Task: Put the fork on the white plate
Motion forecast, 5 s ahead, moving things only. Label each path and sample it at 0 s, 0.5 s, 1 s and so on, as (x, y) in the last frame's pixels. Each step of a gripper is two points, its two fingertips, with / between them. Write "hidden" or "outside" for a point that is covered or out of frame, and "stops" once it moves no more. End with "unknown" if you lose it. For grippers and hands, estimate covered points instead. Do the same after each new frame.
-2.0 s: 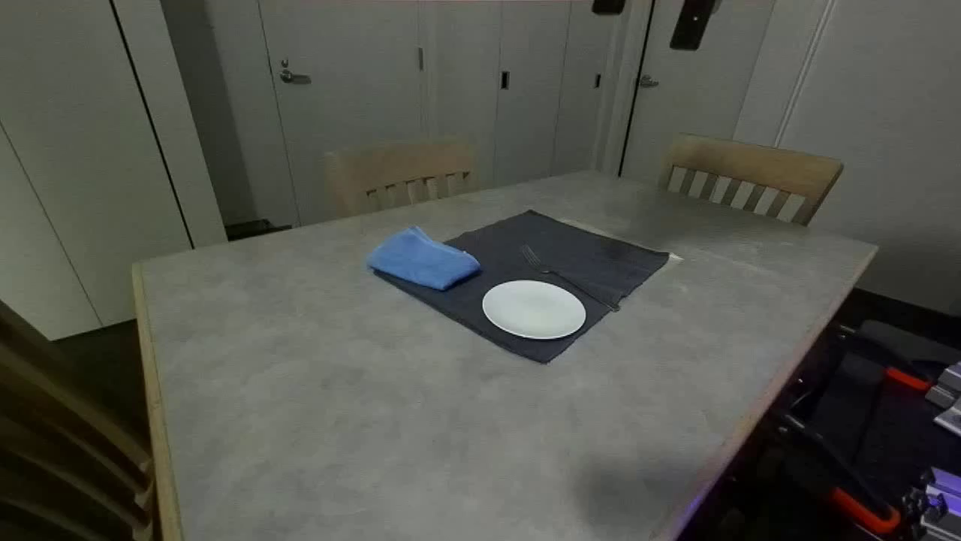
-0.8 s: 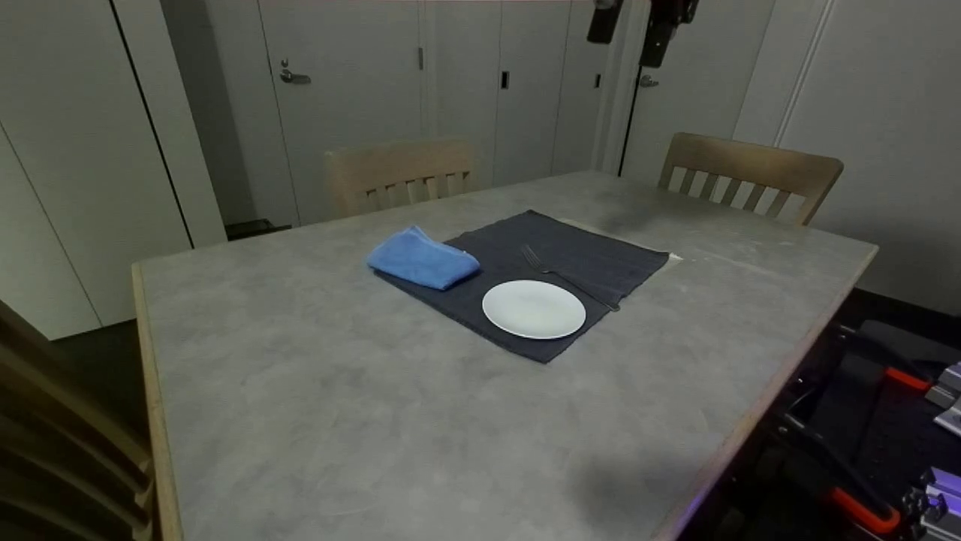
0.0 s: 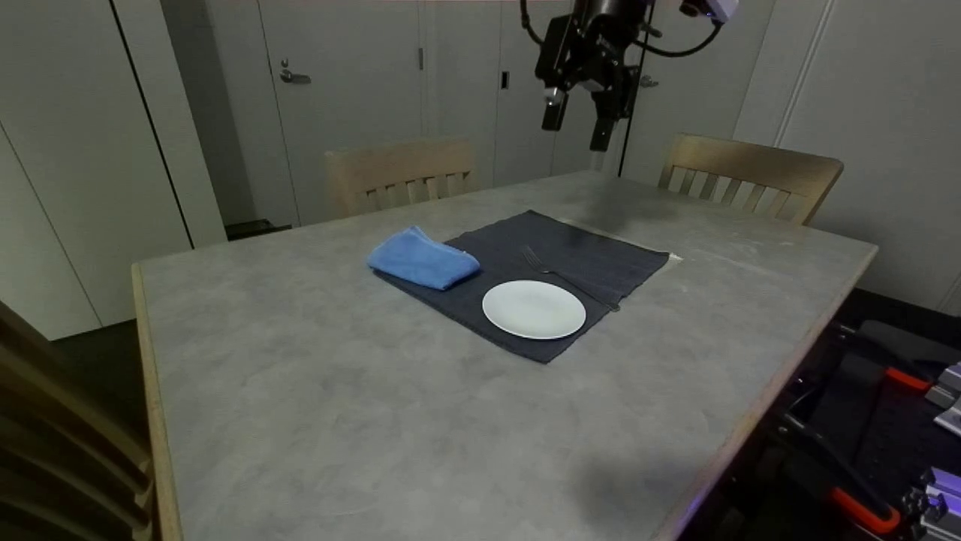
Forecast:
gripper: (595, 149)/(553, 131) (594, 152)/(552, 137) (610, 167)/(565, 163) (634, 194)/(588, 190) (635, 225)/(588, 223) (624, 233)/(585, 236) (618, 244)/(587, 251) (606, 245)/(574, 256) (599, 246)/(568, 257) (600, 262)/(569, 274) (590, 272)/(567, 280)

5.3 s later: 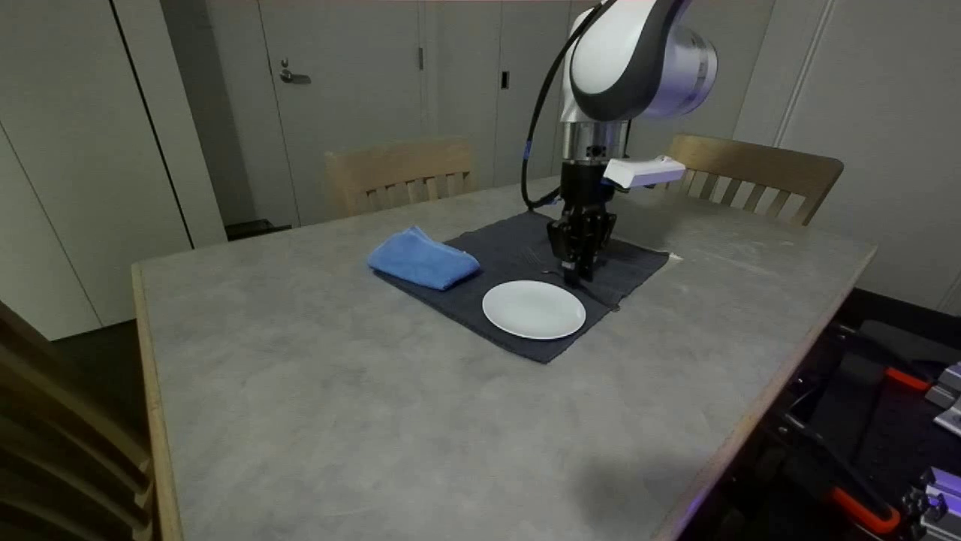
gripper: (584, 277)/(571, 282) (580, 277)/(567, 282) (577, 276)/(560, 282) (573, 279)/(557, 285) (568, 280)/(564, 281) (567, 277)/(563, 279) (560, 273)/(557, 274) (571, 275)/(568, 275) (567, 275)/(564, 276) (558, 284)/(555, 285) (557, 296)/(554, 298)

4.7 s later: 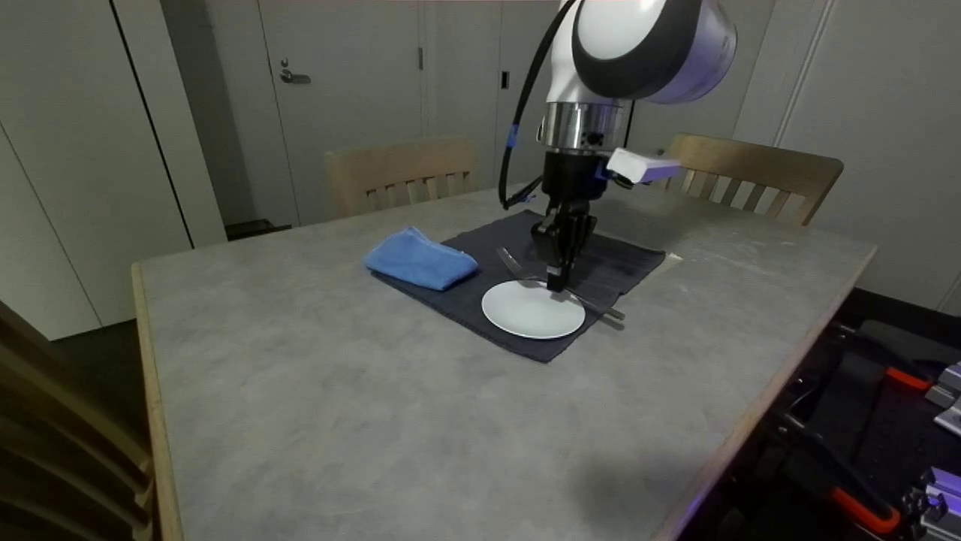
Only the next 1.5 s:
metal fork: (559, 289) (556, 295) (552, 302) (550, 308)
gripper: (558, 286)/(555, 288) (557, 301)/(554, 304) (554, 310)/(551, 313) (552, 307)/(546, 312)

